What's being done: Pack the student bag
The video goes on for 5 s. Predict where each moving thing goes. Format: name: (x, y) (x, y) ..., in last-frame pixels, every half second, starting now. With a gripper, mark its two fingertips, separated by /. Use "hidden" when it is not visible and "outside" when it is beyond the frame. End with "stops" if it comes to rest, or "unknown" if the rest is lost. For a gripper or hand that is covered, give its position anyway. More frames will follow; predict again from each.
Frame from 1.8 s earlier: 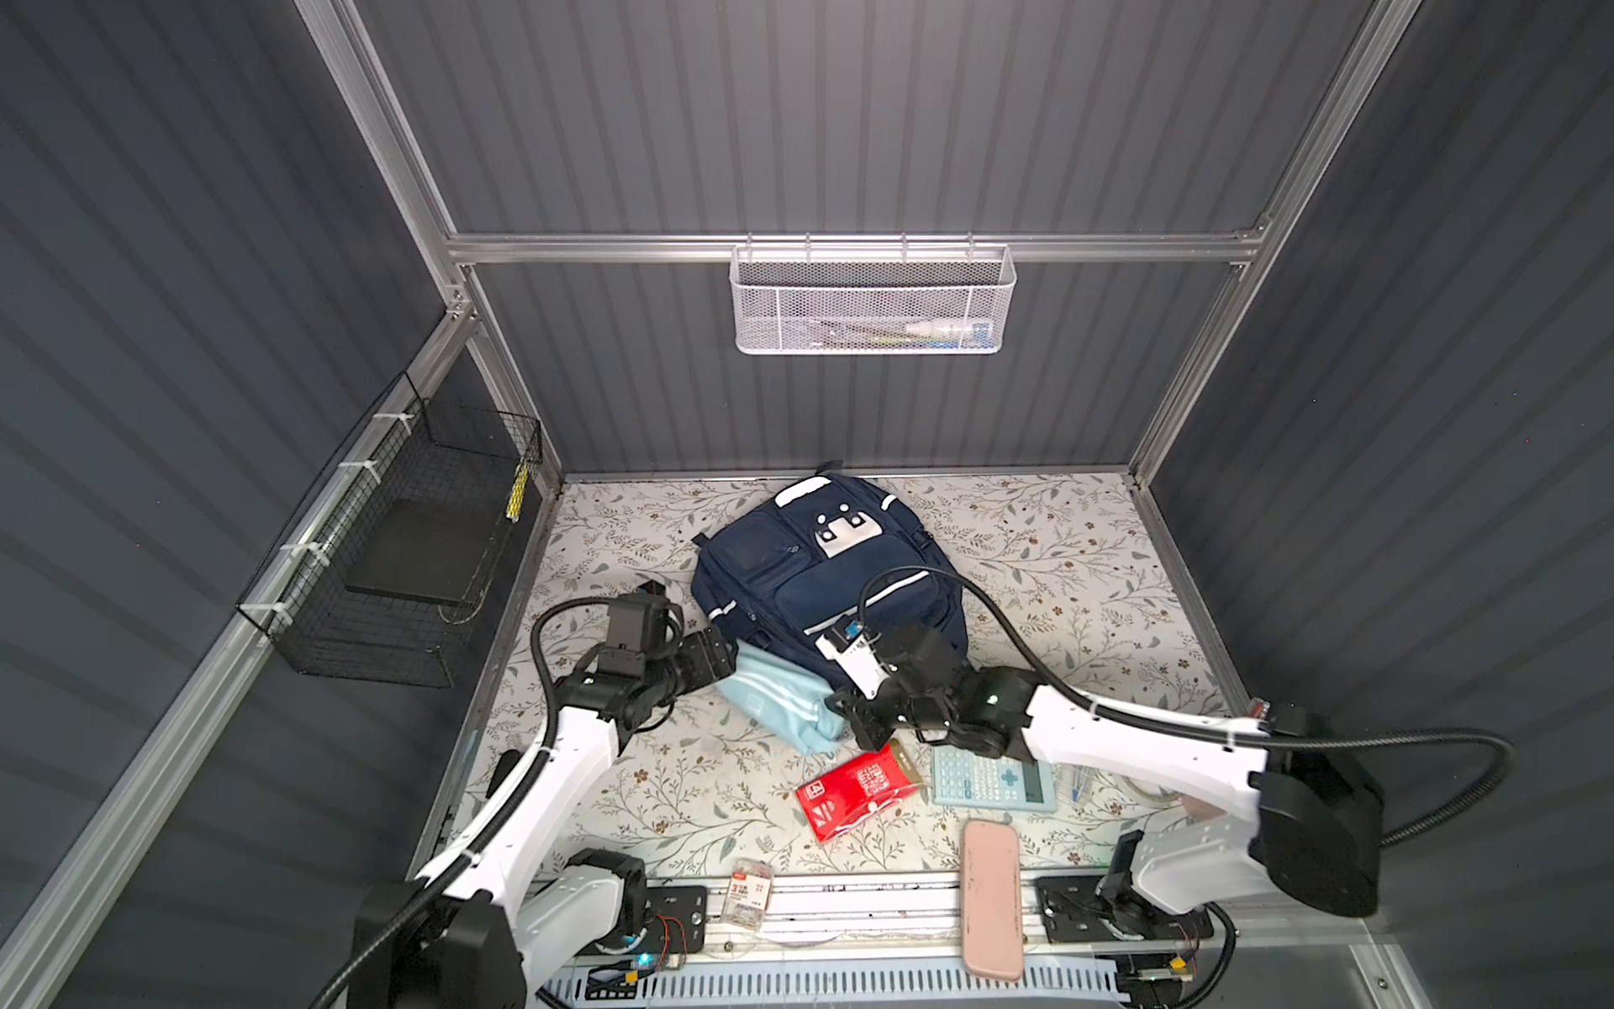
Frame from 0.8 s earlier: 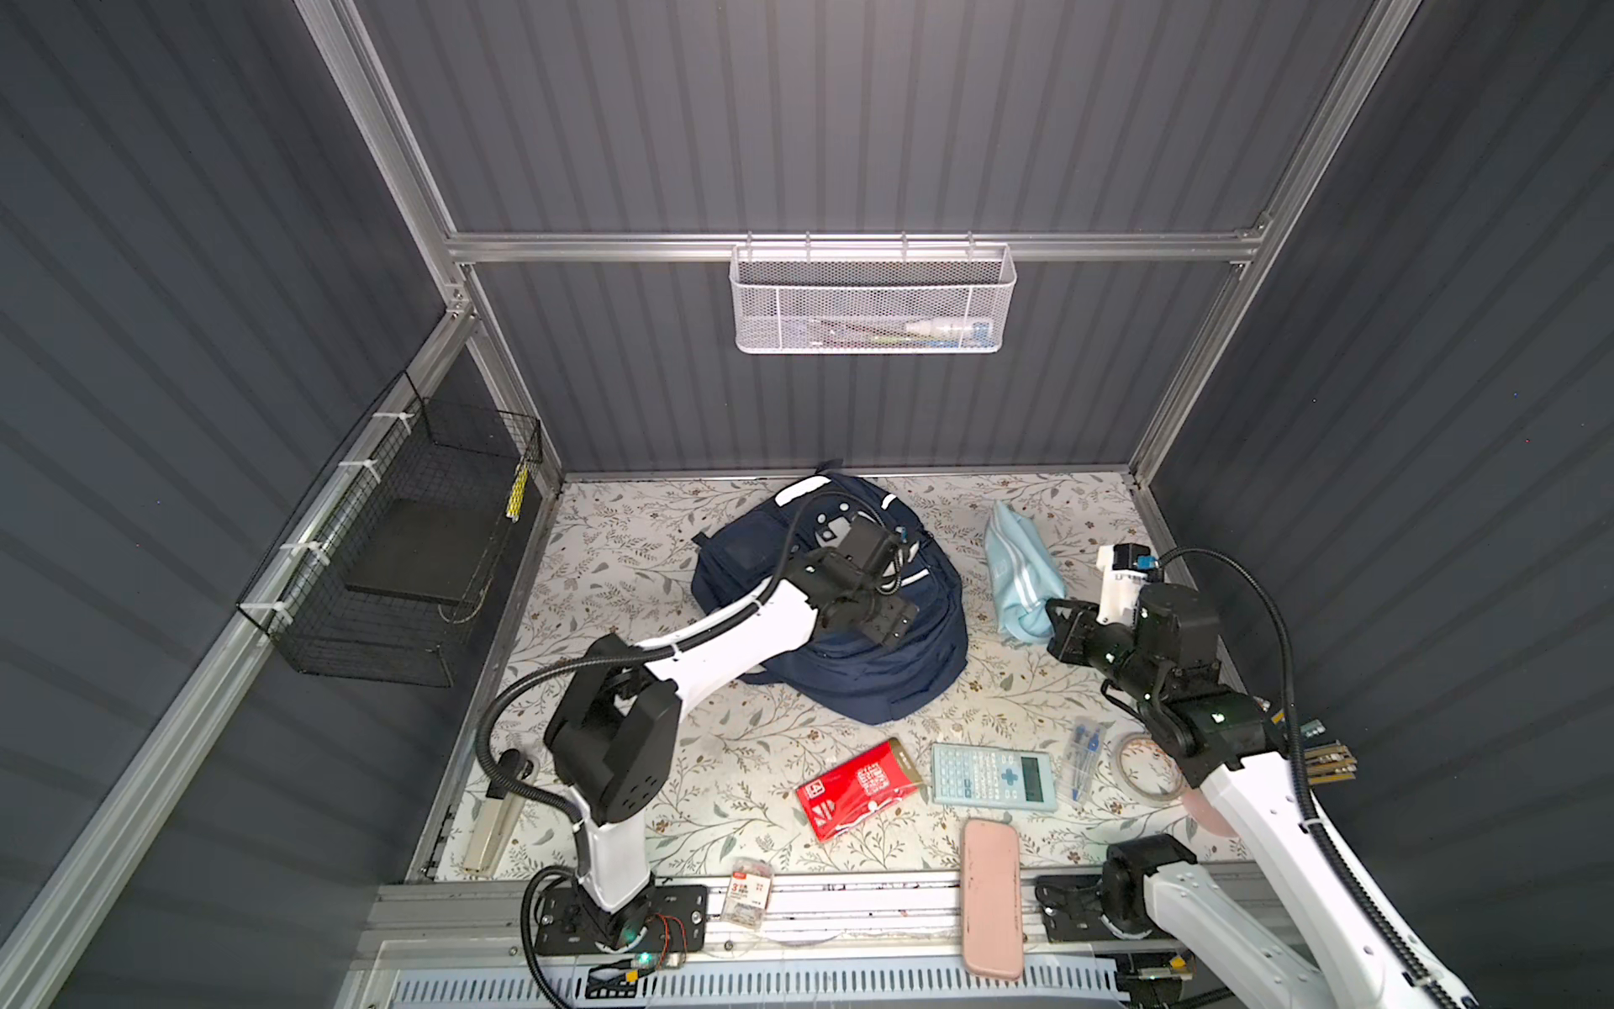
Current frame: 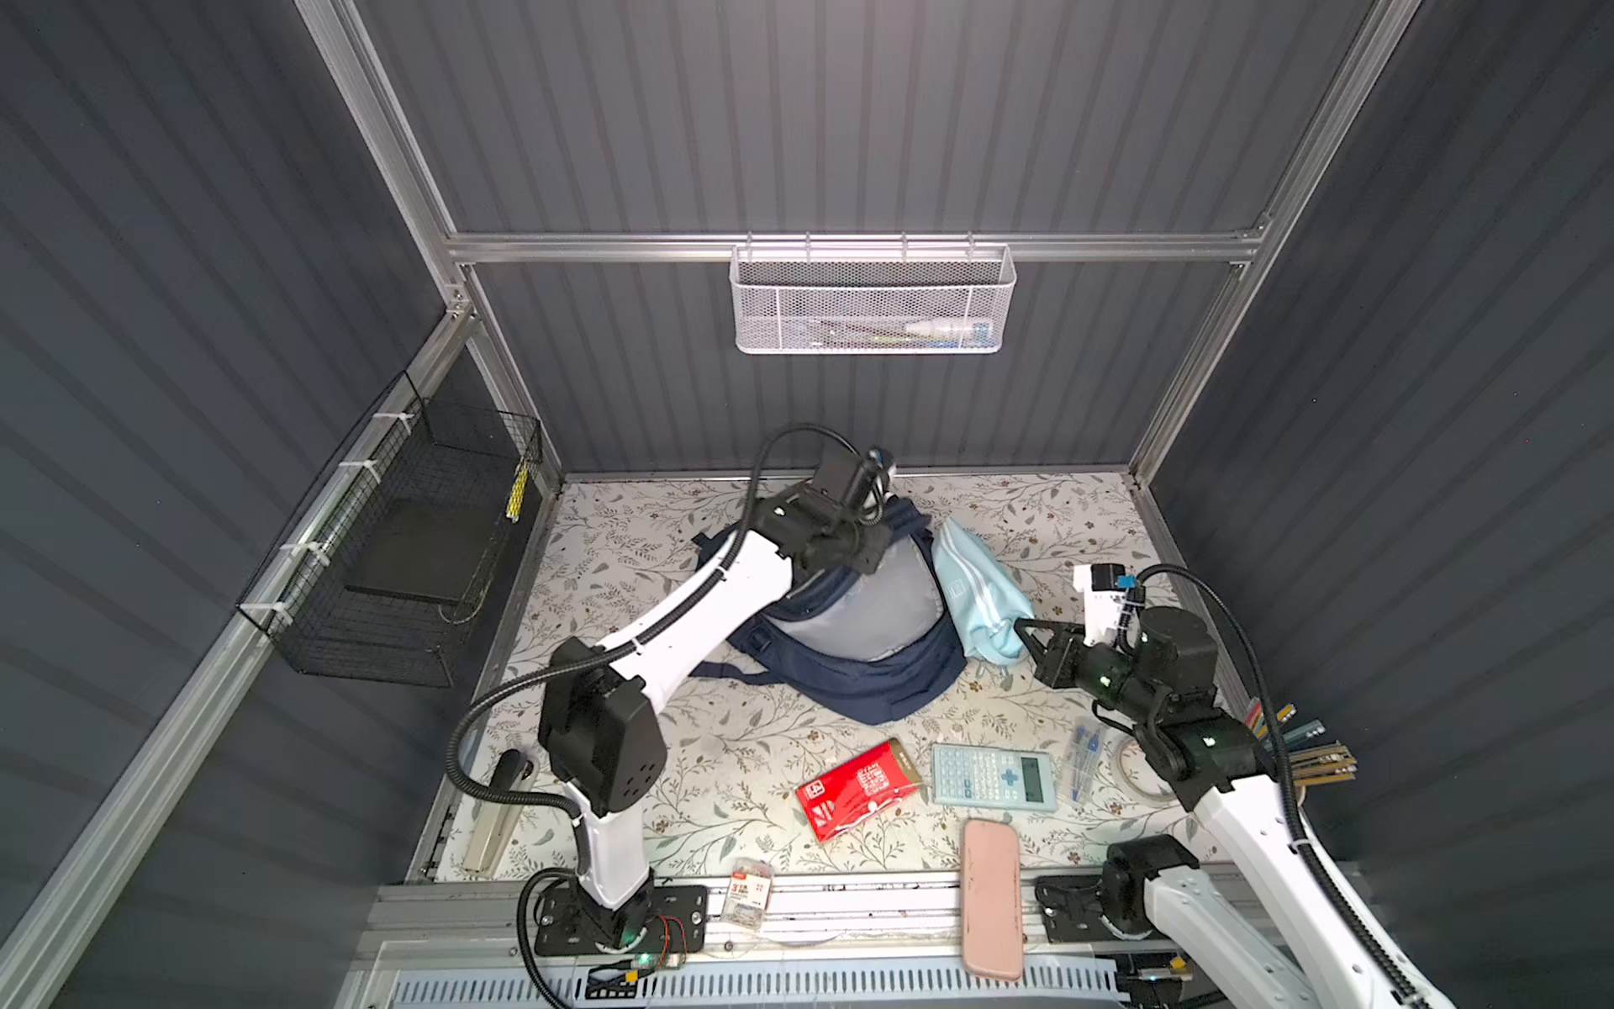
light blue fabric pouch: (981, 593) (881, 619) (835, 593) hidden hidden hidden hidden hidden hidden hidden hidden
small clear plastic pen case: (1084, 762) (1084, 762) (1084, 762) (1084, 762) (1084, 762) (1084, 762) (1084, 762) (1078, 762) (1071, 739) (1038, 688) (939, 604)
left gripper: (885, 540)/(873, 563) (874, 514)/(864, 534) (869, 502)/(861, 523) (864, 521)/(858, 544) (872, 556)/(866, 580) (893, 601)/(881, 632) (904, 625)/(889, 662) (893, 621)/(879, 658) (894, 618)/(880, 651) (905, 603)/(890, 629) (877, 547)/(867, 567)
right gripper: (1016, 623)/(1029, 653) (919, 632)/(924, 647) (852, 578)/(857, 594) (863, 598)/(869, 621) (928, 636)/(936, 669) (1004, 677)/(999, 711) (1054, 700)/(1040, 735) (1058, 714)/(1053, 746) (1059, 705)/(1064, 727) (1030, 657)/(1038, 675) (939, 576)/(946, 592)

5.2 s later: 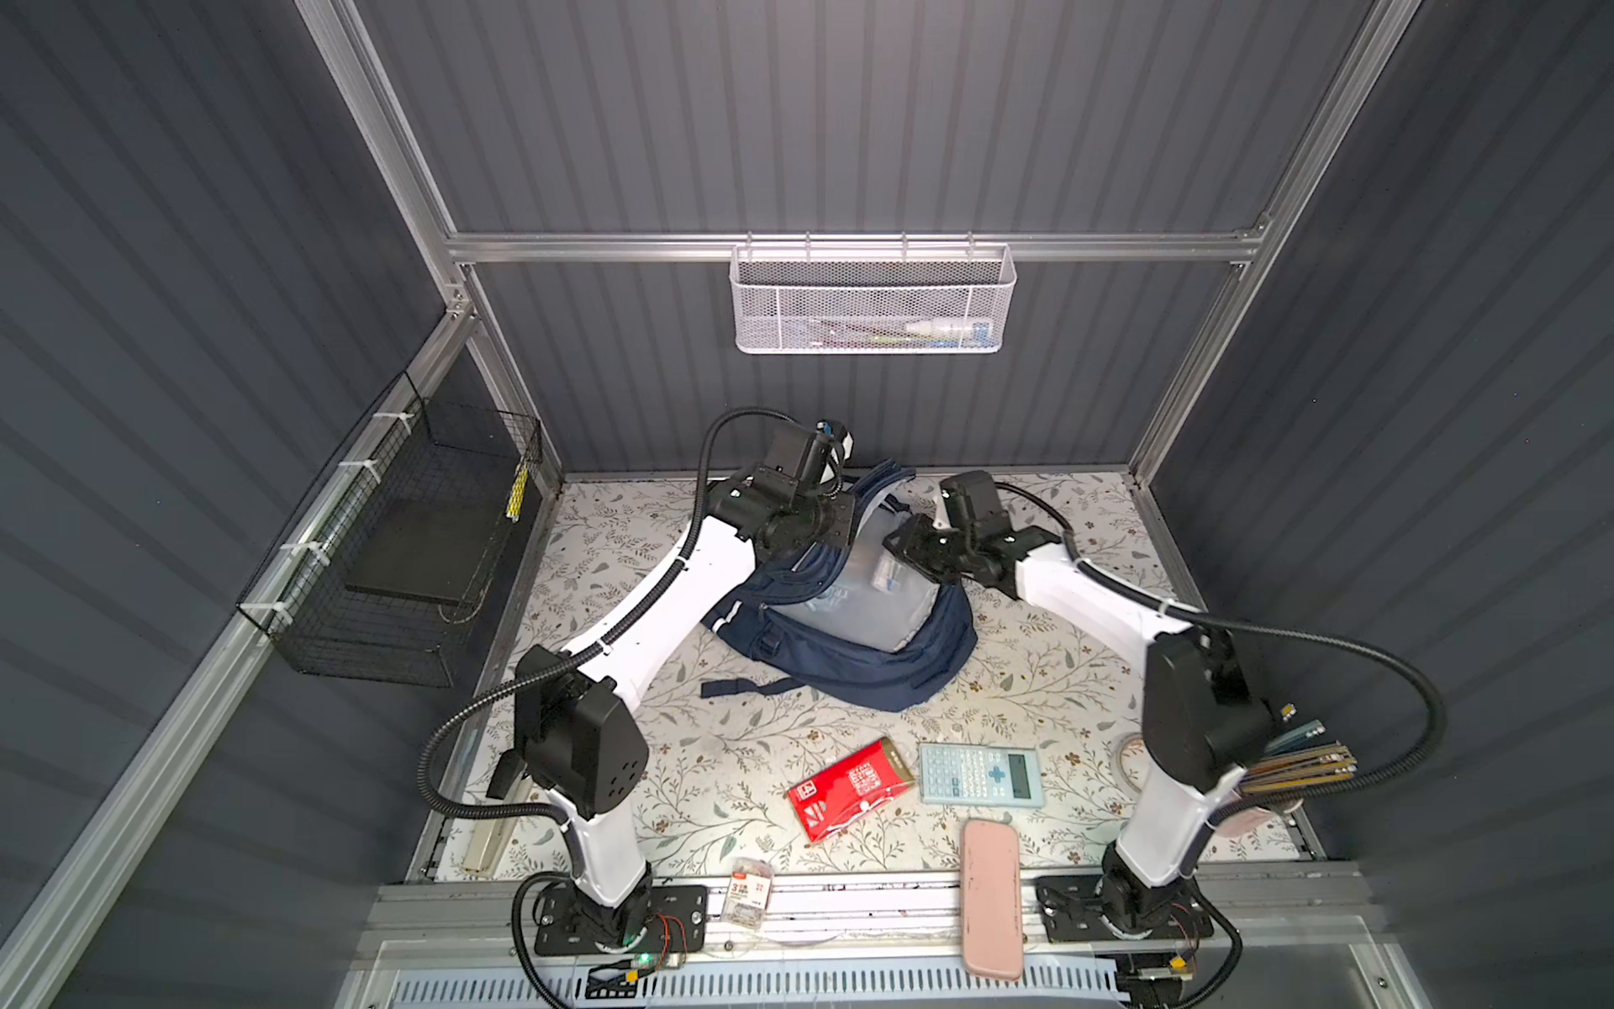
light blue calculator: (981, 774) (981, 774) (981, 774) (981, 774) (981, 774) (965, 750) (953, 742) (955, 742) (1019, 737) stops
left gripper: (855, 515)/(847, 535) (852, 522)/(847, 542) (863, 557)/(855, 580) (938, 686)/(914, 715) (951, 709)/(924, 740) (929, 683)/(907, 715) (903, 646)/(887, 681) (896, 640)/(881, 676) (895, 643)/(880, 679) (893, 641)/(878, 676) (895, 625)/(879, 655)
right gripper: (890, 537)/(898, 552) (868, 552)/(878, 573) (943, 585)/(943, 615) (983, 718)/(1004, 758) (985, 764)/(1026, 813) (967, 713)/(1009, 751) (929, 715)/(983, 746) (924, 723)/(984, 749) (984, 719)/(1049, 739) stops

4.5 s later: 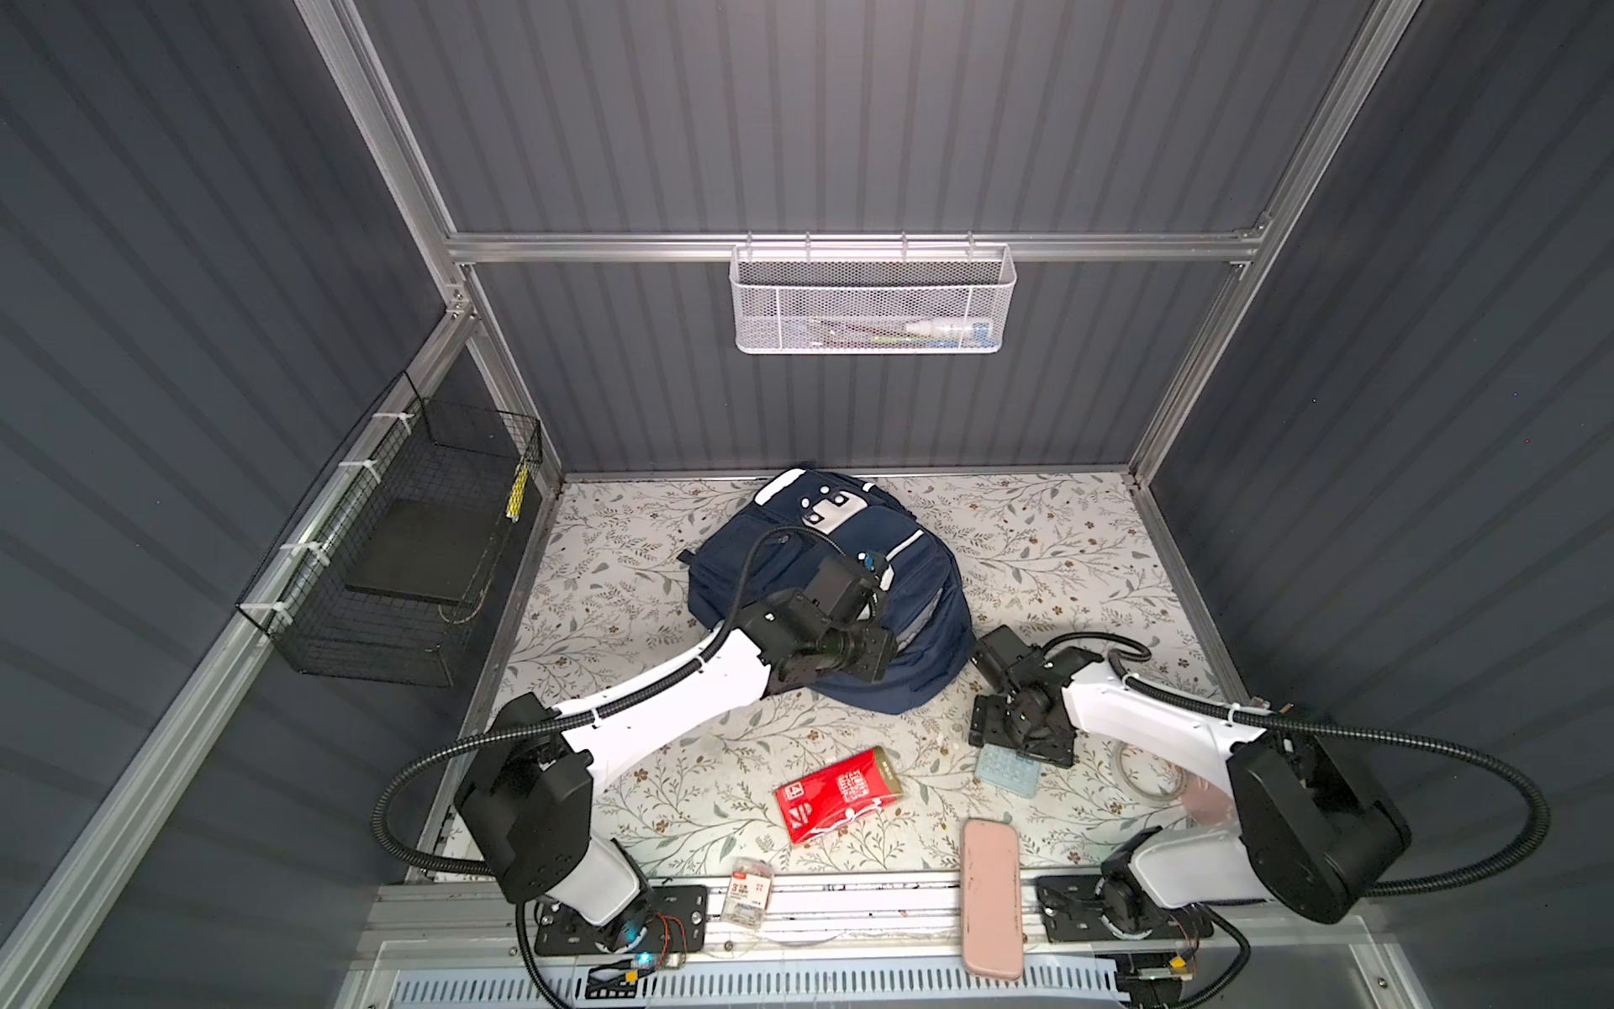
light blue calculator: (1014, 744) (1014, 732) (1014, 721) (990, 691) (931, 634) (873, 578) (882, 593) hidden hidden hidden hidden
left gripper: (893, 641)/(878, 676) (895, 625)/(879, 655) (897, 610)/(880, 633) (895, 585)/(878, 605) (889, 546)/(874, 568) (883, 507)/(870, 530) (894, 547)/(883, 570) (824, 572)/(825, 596) (760, 597)/(768, 621) (754, 607)/(761, 629) (757, 612)/(761, 630)
right gripper: (973, 734)/(1044, 754) (975, 723)/(1042, 744) (977, 713)/(1040, 733) (958, 681)/(1015, 701) (908, 619)/(955, 637) (857, 557)/(895, 573) (926, 577)/(926, 608) (891, 629)/(894, 660) (835, 670)/(845, 701) (799, 669)/(809, 702) (792, 671)/(802, 702)

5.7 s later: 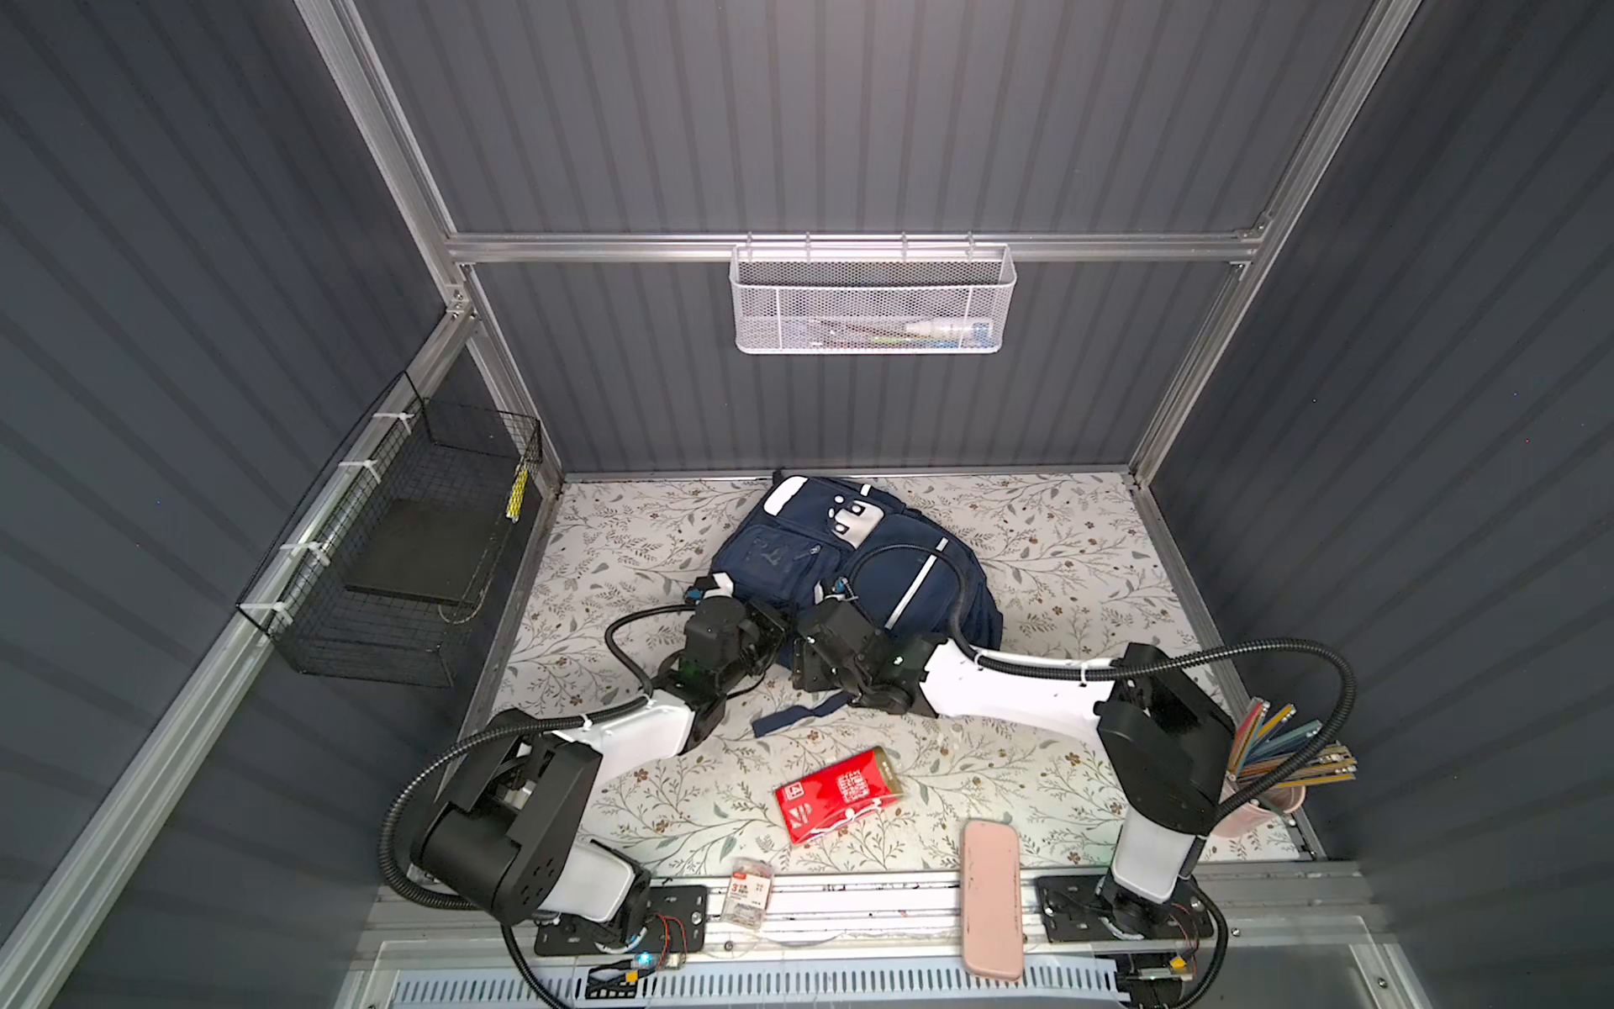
navy blue backpack: (855, 583) (854, 585) (852, 585) (852, 585) (852, 585) (853, 586) (855, 588) (854, 588) (843, 584) (830, 581) (818, 586)
right gripper: (797, 661)/(802, 684) (818, 658)/(823, 676) (823, 659)/(828, 677) (825, 660)/(830, 681) (818, 658)/(823, 679) (829, 658)/(834, 677) (865, 659)/(870, 677) (908, 674)/(914, 691) (866, 672)/(875, 694) (810, 661)/(820, 689) (877, 645)/(884, 667)

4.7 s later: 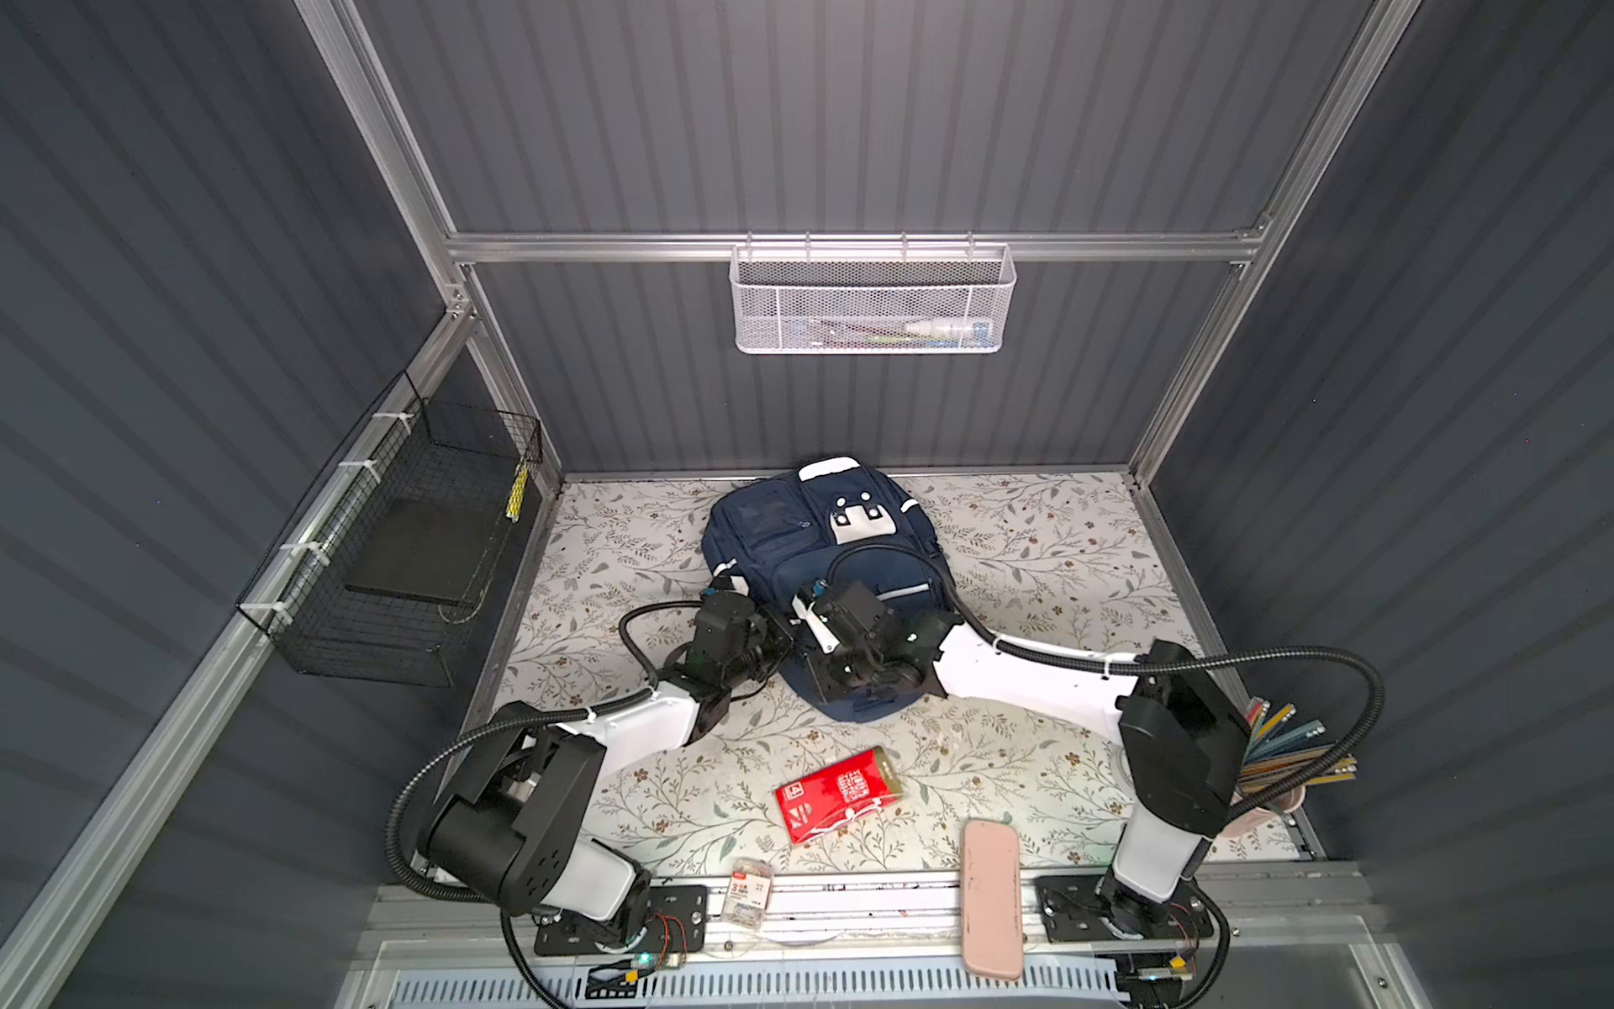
navy blue backpack: (830, 580) (810, 590) (831, 589) (849, 587) (852, 587) (846, 594) (864, 596) (885, 598) stops
left gripper: (787, 628)/(789, 641) (759, 631)/(762, 643) (755, 610)/(763, 629) (757, 600)/(768, 623) (777, 627)/(779, 643) (770, 626)/(773, 641) (765, 607)/(768, 623) (776, 585)/(783, 606) (812, 598)/(821, 627) stops
right gripper: (812, 663)/(822, 691) (920, 633)/(925, 651) (857, 647)/(867, 670) (811, 661)/(823, 688) (850, 662)/(859, 683) (932, 633)/(937, 651) (949, 646)/(954, 665) (949, 652)/(957, 673) (925, 635)/(937, 656) (915, 644)/(928, 663) (915, 651)/(928, 670)

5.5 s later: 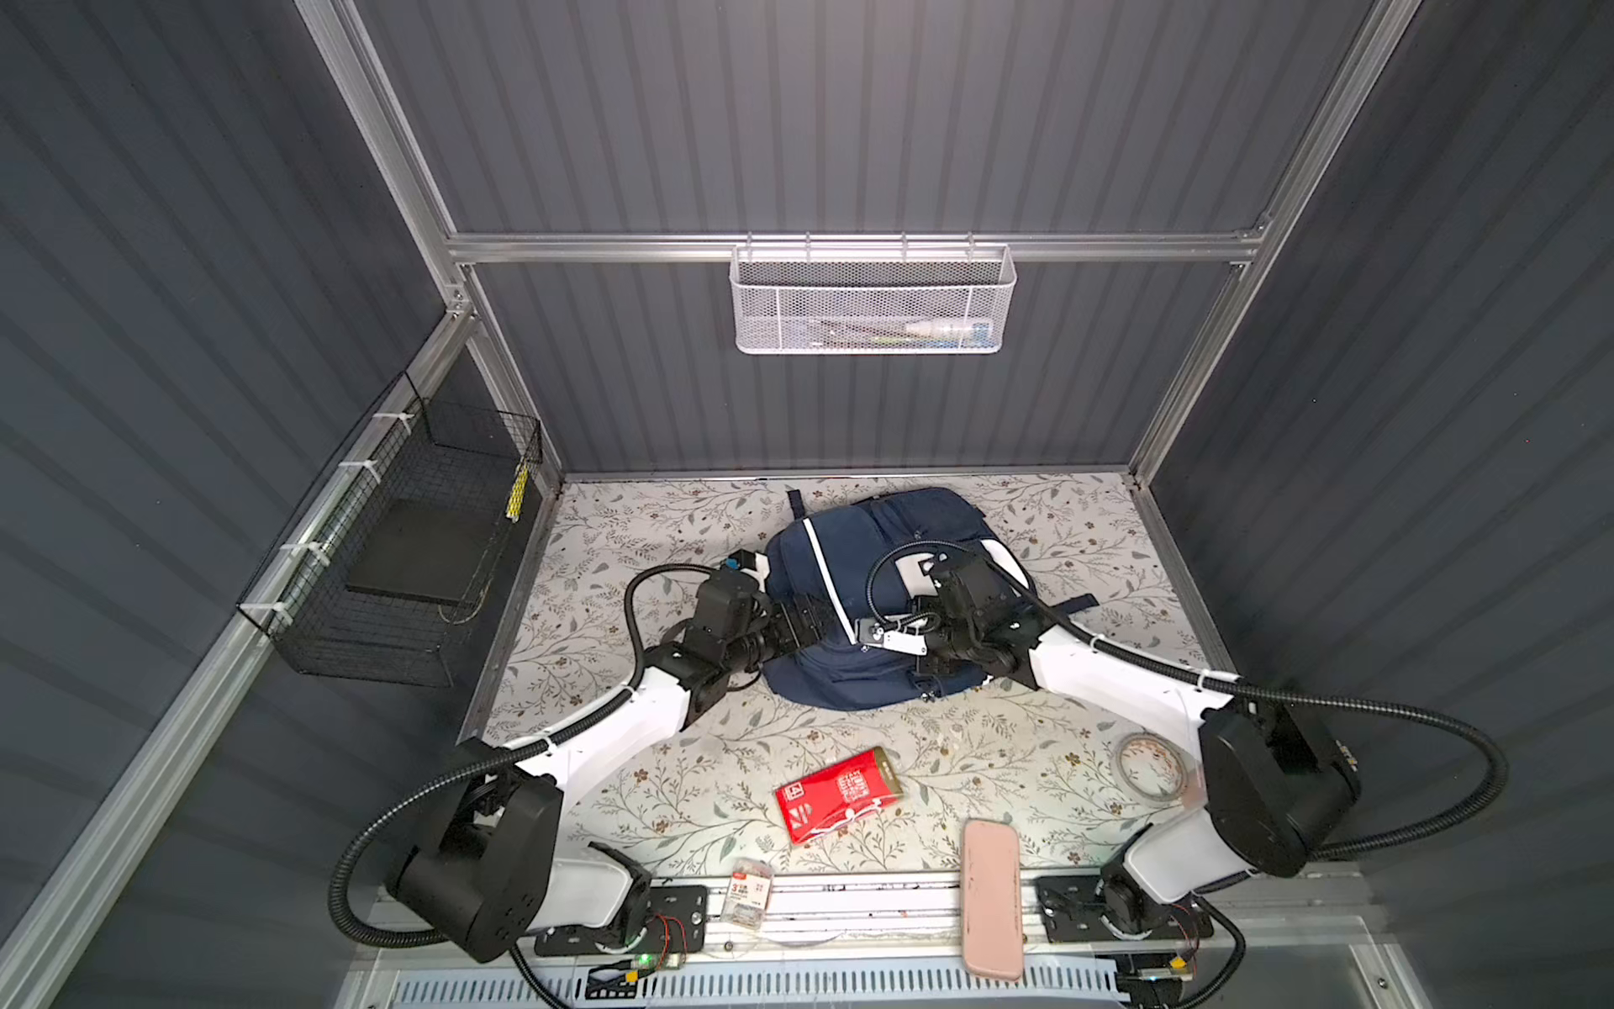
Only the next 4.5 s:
left gripper: (812, 610)/(820, 636) (807, 601)/(815, 623) (805, 595)/(813, 615) (804, 591)/(812, 614) (809, 601)/(815, 630) (832, 641)/(835, 674) (873, 646)/(873, 681) (863, 653)/(868, 674) (820, 631)/(825, 653) (853, 654)/(856, 679)

